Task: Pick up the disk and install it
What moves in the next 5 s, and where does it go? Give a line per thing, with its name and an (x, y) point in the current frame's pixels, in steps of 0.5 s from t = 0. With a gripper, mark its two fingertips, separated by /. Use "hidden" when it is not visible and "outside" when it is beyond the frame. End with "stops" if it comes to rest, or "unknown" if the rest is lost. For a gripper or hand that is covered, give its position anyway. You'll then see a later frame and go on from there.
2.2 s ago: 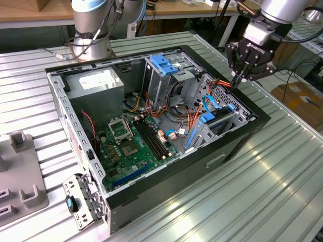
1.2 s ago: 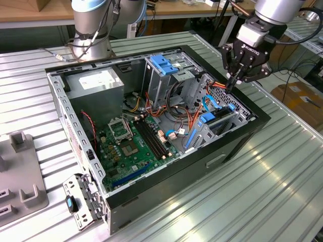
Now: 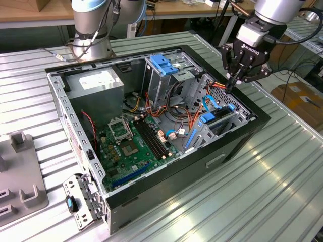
black SATA power connector: (228, 91) (228, 91) (227, 92) (227, 93) (224, 97) (223, 99) (223, 100) (223, 101) (223, 103) stops
gripper: (230, 85)/(232, 87) (230, 86)/(232, 87) (230, 88)/(232, 89) (229, 90)/(231, 91) (227, 92)/(229, 94) (226, 95)/(228, 97) (226, 96)/(228, 98) (226, 96)/(228, 98) (226, 97)/(228, 99) (226, 99)/(228, 101) (226, 100)/(228, 102)

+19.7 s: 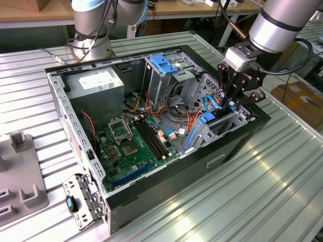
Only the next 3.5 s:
gripper: (224, 104)/(226, 106) (223, 105)/(225, 107) (223, 105)/(225, 107) (222, 105)/(226, 108) (222, 103)/(227, 109) (223, 100)/(229, 106) (225, 98)/(230, 104) (225, 97)/(231, 103)

